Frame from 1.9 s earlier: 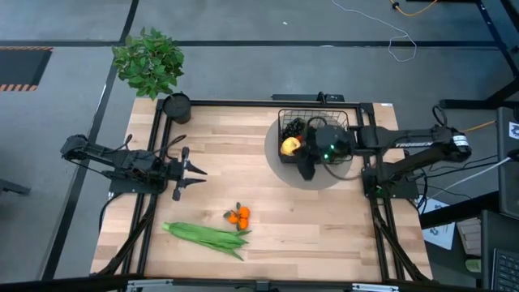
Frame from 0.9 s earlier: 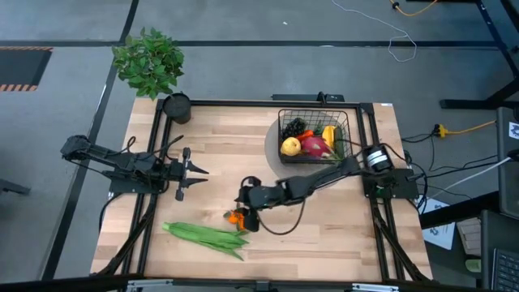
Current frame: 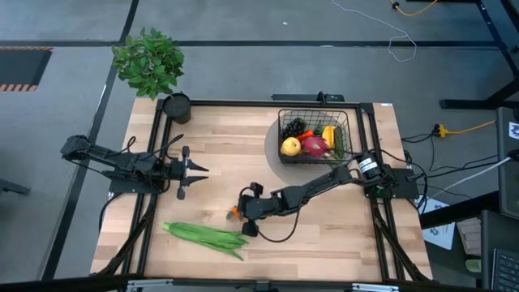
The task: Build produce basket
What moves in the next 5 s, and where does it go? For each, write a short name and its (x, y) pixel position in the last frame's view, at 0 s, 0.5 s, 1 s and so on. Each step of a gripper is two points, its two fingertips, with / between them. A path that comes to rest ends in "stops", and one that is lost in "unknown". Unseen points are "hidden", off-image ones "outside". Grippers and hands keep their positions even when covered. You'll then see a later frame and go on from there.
cluster of oranges with leaves: (239, 213) (279, 156) (306, 127) (302, 128) stops
corn in green husk: (207, 238) (207, 238) (207, 238) (207, 238) (207, 238) (207, 238) (207, 238) (205, 234) (233, 209) (268, 179) (296, 155)
robot's right gripper: (237, 210)/(237, 209) (268, 155)/(268, 155) (311, 125)/(313, 123) (310, 127)/(318, 121) (249, 186)/(251, 176) (222, 227)/(222, 216) (220, 243)/(219, 232) (228, 232)/(228, 223) (245, 202)/(245, 202) (276, 170)/(276, 170) (315, 124)/(315, 124)

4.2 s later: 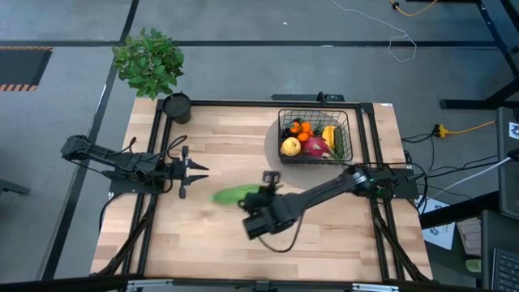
cluster of oranges with leaves: (301, 130) (301, 130) (301, 130) (301, 130) (301, 131) (296, 130) (292, 129) stops
corn in green husk: (251, 194) (279, 170) (307, 145) (319, 132) (319, 125) (314, 128) (309, 131) (305, 134) (304, 138) (302, 141) (302, 142)
black wire produce basket: (315, 137) (315, 137) (315, 137) (315, 137) (315, 137) (310, 136) (305, 136) (303, 135) stops
round gray mat: (308, 152) (308, 152) (308, 152) (308, 152) (308, 152) (304, 151) (300, 151) (298, 151) stops
robot's right gripper: (260, 187)/(260, 187) (289, 151)/(289, 151) (329, 118)/(329, 118) (351, 119)/(351, 119) (346, 114)/(346, 114) (343, 111)/(343, 111) (330, 123)/(331, 123) (332, 140)/(336, 138) (328, 140)/(332, 137) (318, 150)/(322, 146) (316, 147)/(324, 139)

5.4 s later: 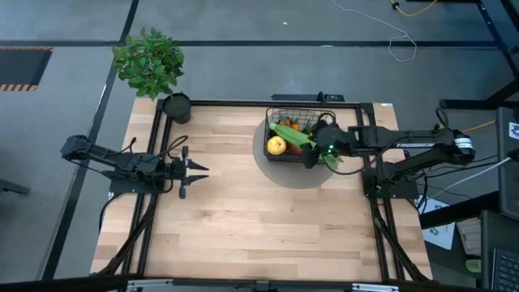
robot's right gripper: (300, 146)/(307, 139) (300, 145)/(309, 138) (300, 140)/(309, 133) (300, 154)/(309, 147) (300, 196)/(305, 185) (305, 223)/(305, 208) (307, 208)/(309, 194) (312, 203)/(313, 190) (326, 185)/(323, 172) (332, 180)/(330, 168) (330, 182)/(328, 170)

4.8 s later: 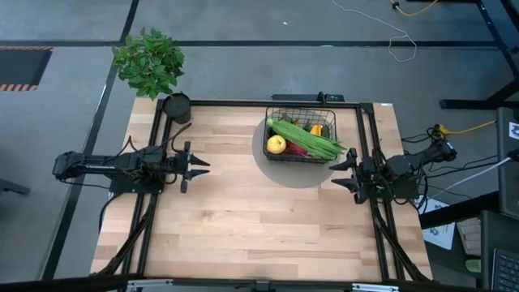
robot's right gripper: (332, 180)/(330, 169) (329, 178)/(328, 166) (326, 169)/(326, 158) (326, 171)/(325, 159) (326, 175)/(324, 164) stops

